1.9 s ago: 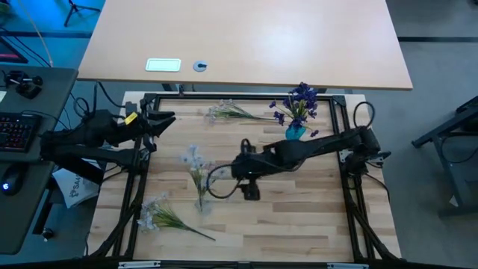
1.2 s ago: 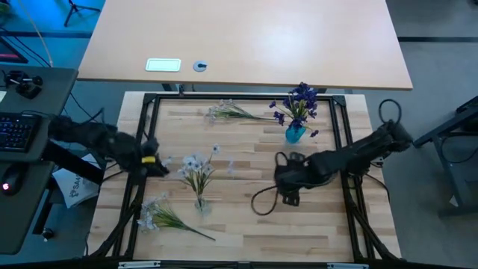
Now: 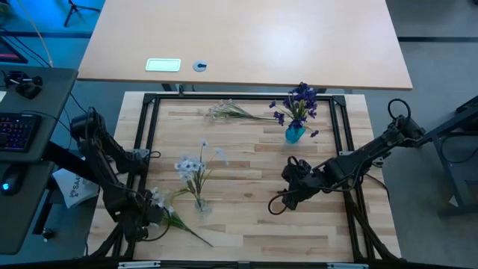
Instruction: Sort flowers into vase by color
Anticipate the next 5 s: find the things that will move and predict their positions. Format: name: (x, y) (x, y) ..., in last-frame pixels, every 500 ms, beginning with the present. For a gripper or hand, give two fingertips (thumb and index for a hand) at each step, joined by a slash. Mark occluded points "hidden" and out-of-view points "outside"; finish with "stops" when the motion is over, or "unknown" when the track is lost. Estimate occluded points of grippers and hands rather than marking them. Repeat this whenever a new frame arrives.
robot's left gripper: (151, 219)/(151, 219) (142, 217)/(142, 217) (155, 216)/(155, 216) (165, 221)/(165, 221) (179, 228)/(179, 228) (189, 238)/(189, 238) (188, 234)/(188, 234) (195, 231)/(195, 231) (182, 229)/(182, 230) (187, 228)/(184, 232) (188, 226)/(184, 232)
robot's right gripper: (278, 193)/(284, 179) (276, 190)/(283, 177) (274, 188)/(281, 176) (271, 187)/(278, 175) (266, 189)/(272, 176) (267, 189)/(272, 176) stops

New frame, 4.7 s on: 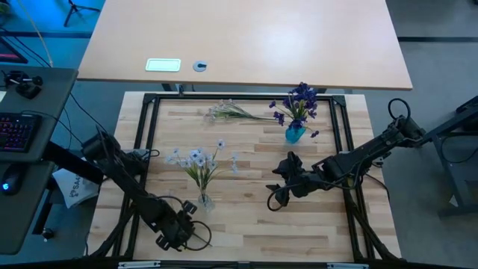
white flower bunch: (167, 216) (163, 225) (164, 233) (176, 232) (191, 218) (195, 215) (195, 214) (192, 214) (198, 197) (205, 196) (217, 198)
robot's left gripper: (188, 226)/(184, 232) (184, 232)/(184, 232) (177, 239)/(177, 239) (202, 205)/(202, 205) (213, 187)/(213, 187) (215, 180)/(215, 180) (216, 181)/(216, 181) (216, 180)/(216, 180) (214, 158)/(211, 158) (186, 135)/(182, 139) (165, 137)/(160, 144)
robot's right gripper: (266, 186)/(272, 172) (266, 186)/(272, 172) (266, 186)/(272, 172) (250, 186)/(250, 173) (236, 176)/(239, 154) (222, 174)/(221, 157) (218, 170)/(217, 159) (215, 167)/(215, 162) (221, 165)/(221, 165) (245, 173)/(245, 173) (236, 211)/(236, 211)

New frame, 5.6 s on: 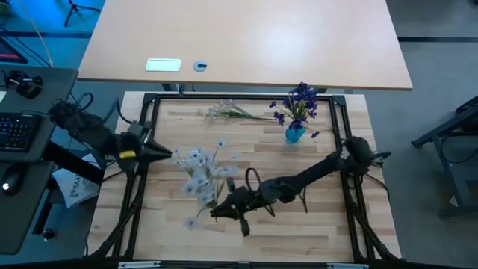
white flower bunch: (207, 194) (202, 197) (196, 196) (194, 191) (192, 186) (190, 182) (187, 180) (185, 183) (184, 191) stops
robot's left gripper: (172, 153)/(171, 155) (176, 175)/(176, 175) (171, 185)/(171, 185) (172, 189)/(172, 189) (173, 188)/(173, 188) (174, 188)/(174, 188) (174, 188)/(174, 188) (174, 187)/(174, 187) (174, 187)/(174, 187) (174, 187)/(174, 187) (170, 169)/(170, 169)
robot's right gripper: (211, 215)/(211, 215) (208, 216)/(208, 216) (209, 211)/(208, 210) (202, 201)/(202, 200) (199, 191)/(199, 191) (196, 194)/(196, 194) (197, 191)/(197, 191) (198, 193)/(198, 190) (206, 198)/(205, 187) (237, 198)/(235, 186) (257, 190)/(256, 183)

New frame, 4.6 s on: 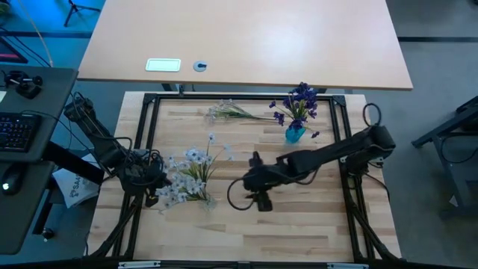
human hand: outside outside outside outside outside (325, 249)/(336, 242) (300, 255)/(311, 246) outside outside outside outside
robot's left gripper: (174, 187)/(174, 187) (170, 164)/(170, 164) (171, 148)/(171, 148) (181, 131)/(181, 131) (204, 107)/(204, 107) (207, 89)/(207, 89) stops
robot's right gripper: (245, 197)/(244, 186) (256, 189)/(256, 183) (244, 172)/(244, 171) (232, 135)/(232, 135) (269, 74)/(269, 74) (292, 56)/(292, 56) (272, 85)/(272, 85) (260, 105)/(260, 105) (256, 114)/(260, 111) (257, 119)/(261, 114) (258, 120)/(262, 115)

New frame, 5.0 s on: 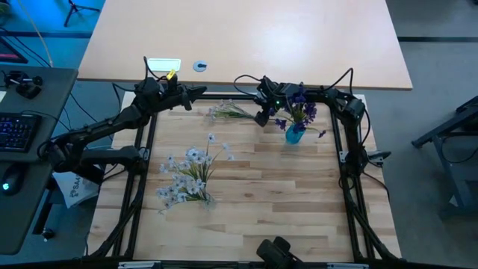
white flower bunch: (234, 112) (234, 112) (233, 105) (235, 82) (239, 40) (222, 26) (192, 43) (181, 51) (187, 64) (185, 67) (178, 69)
robot's left gripper: (206, 88)/(206, 88) (206, 88)/(206, 88) (206, 88)/(206, 88) (196, 74)/(196, 74) (194, 72)/(194, 72) (198, 77)/(198, 77) (198, 77)/(197, 85) (203, 81)/(202, 92) (207, 98)/(203, 108) (211, 102)/(209, 112) (210, 106)/(208, 111)
robot's right gripper: (258, 120)/(262, 115) (260, 123)/(264, 118) (263, 120)/(263, 119) (259, 101)/(259, 101) (266, 64)/(266, 64) (244, 64)/(244, 64) (223, 89)/(223, 89) (209, 100)/(209, 100) (208, 110)/(208, 110) (209, 115)/(209, 115) (209, 116)/(209, 116)

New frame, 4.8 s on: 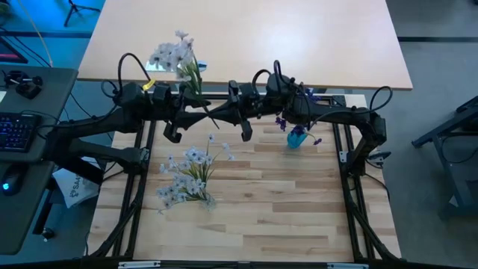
white flower bunch: (184, 68) (170, 71) (151, 72) (144, 86) (152, 128) (130, 175) (138, 186) (173, 173) (192, 165) (202, 160) (216, 158)
robot's left gripper: (211, 104)/(208, 114) (209, 106)/(209, 107) (171, 93)/(171, 93) (192, 117)/(192, 117) (174, 165)/(174, 165) (138, 222)/(138, 222) (172, 205)/(172, 205) (197, 194)/(197, 194) (207, 194)/(207, 194) (212, 186)/(212, 186) (213, 185)/(212, 186)
robot's right gripper: (209, 115)/(209, 115) (209, 116)/(208, 115) (230, 107)/(229, 93) (243, 120)/(242, 109) (249, 140)/(245, 129) (237, 167)/(236, 156) (203, 194)/(200, 181) (205, 209)/(201, 193) (201, 195)/(200, 180) (200, 190)/(200, 177) (200, 183)/(200, 182)

